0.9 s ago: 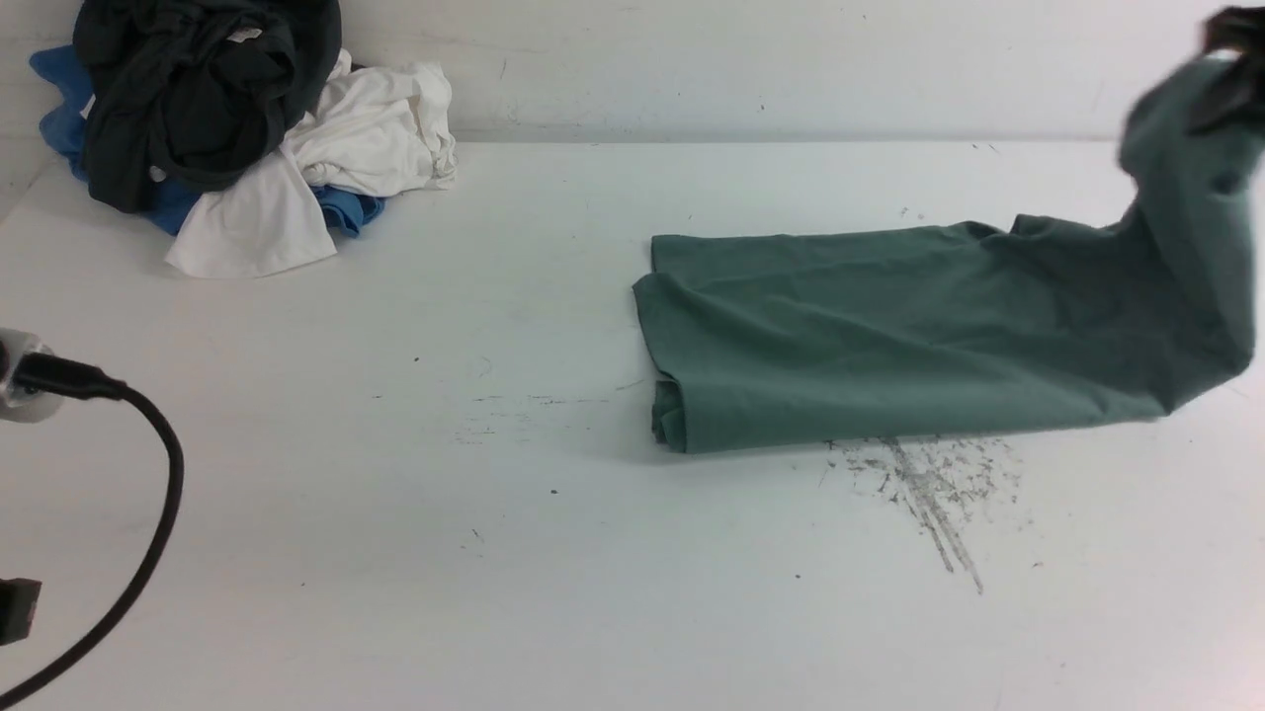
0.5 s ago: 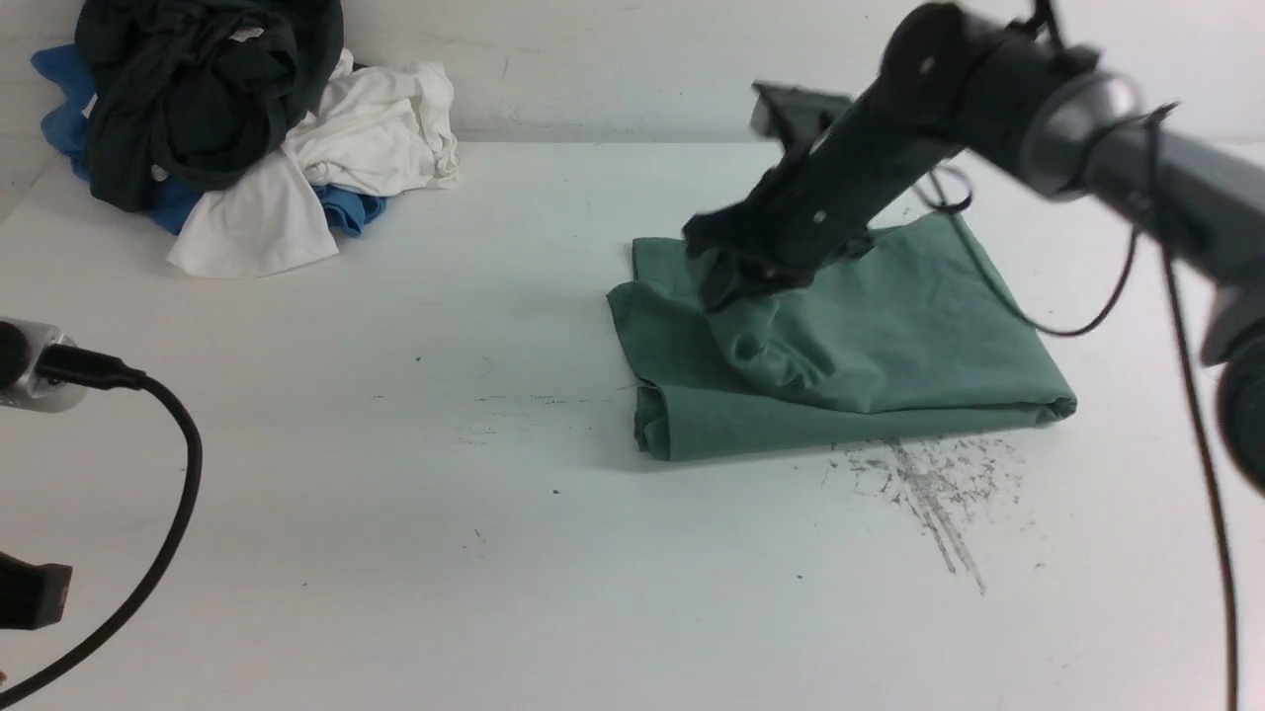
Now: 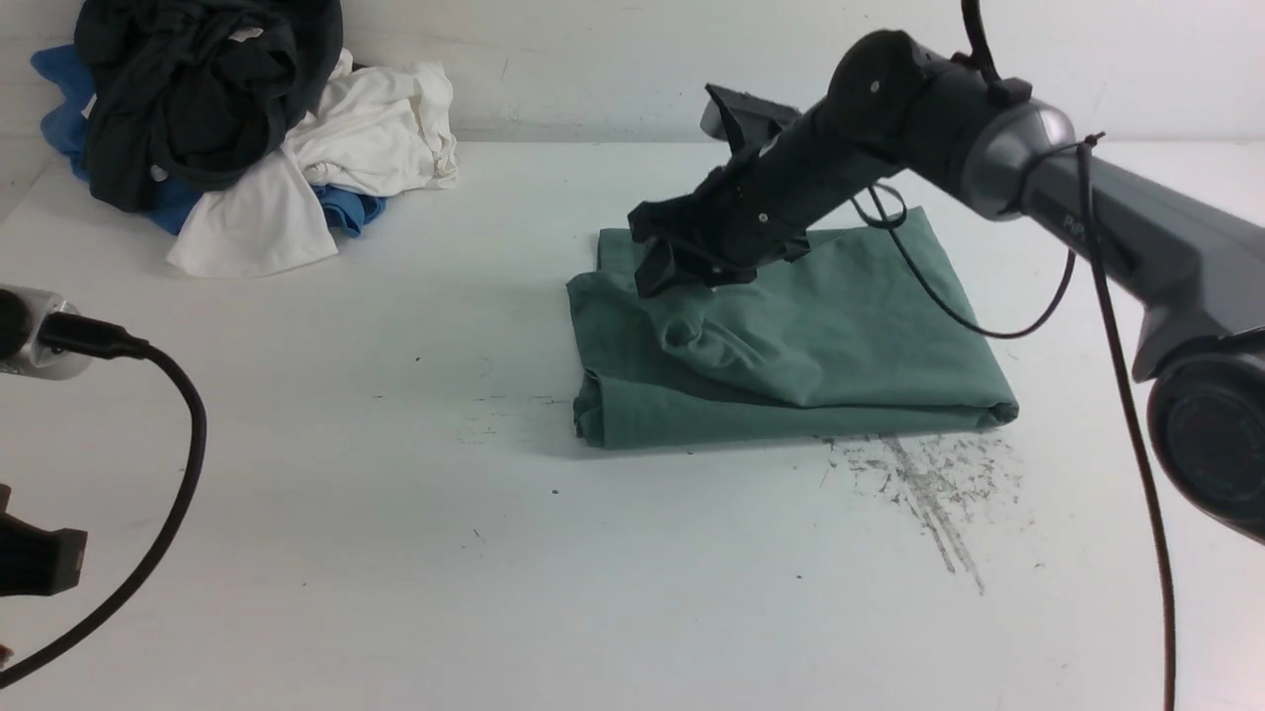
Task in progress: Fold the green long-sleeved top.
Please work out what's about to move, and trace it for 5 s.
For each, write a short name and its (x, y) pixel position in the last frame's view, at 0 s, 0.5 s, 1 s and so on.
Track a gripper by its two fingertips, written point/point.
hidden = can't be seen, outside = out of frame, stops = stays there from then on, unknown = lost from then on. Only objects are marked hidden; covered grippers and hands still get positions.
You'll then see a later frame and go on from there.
robot's right gripper: (634, 275)/(656, 277) (694, 195)/(734, 197) (596, 387)/(597, 387) (625, 207)/(625, 207) outside outside outside outside outside outside outside

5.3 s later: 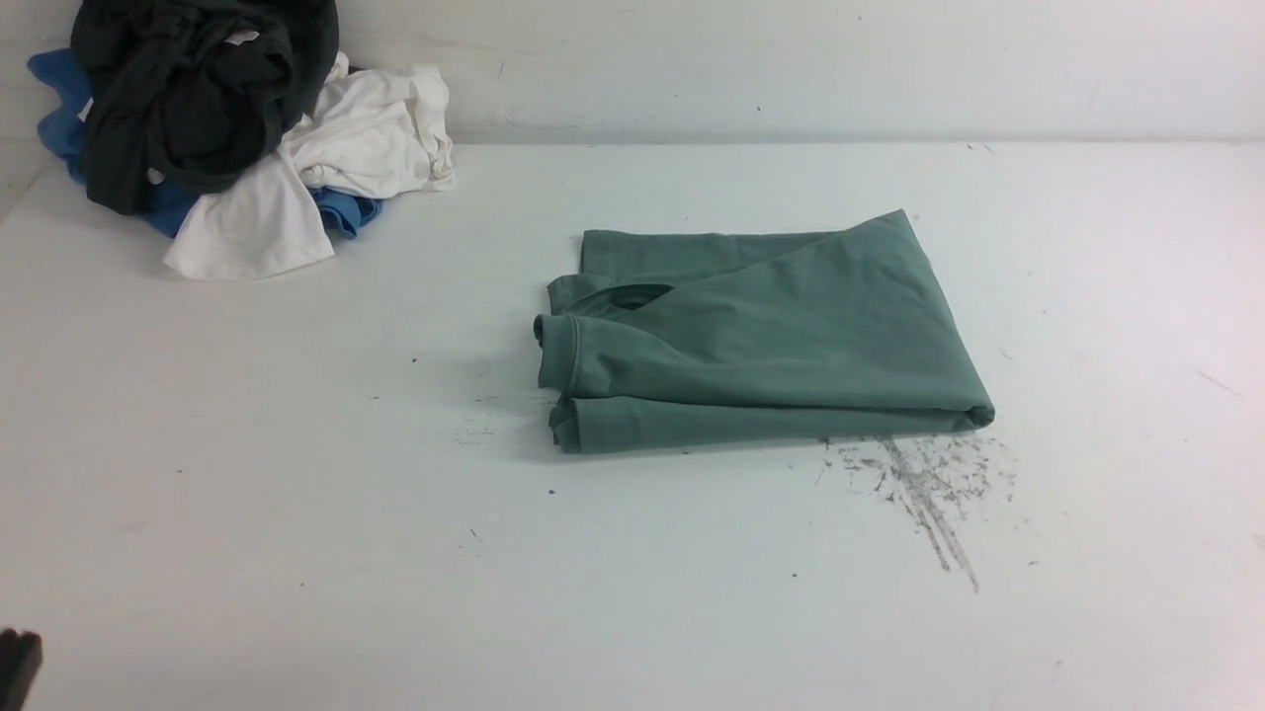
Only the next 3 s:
robot's left gripper: (17, 653)/(17, 653) outside outside stops

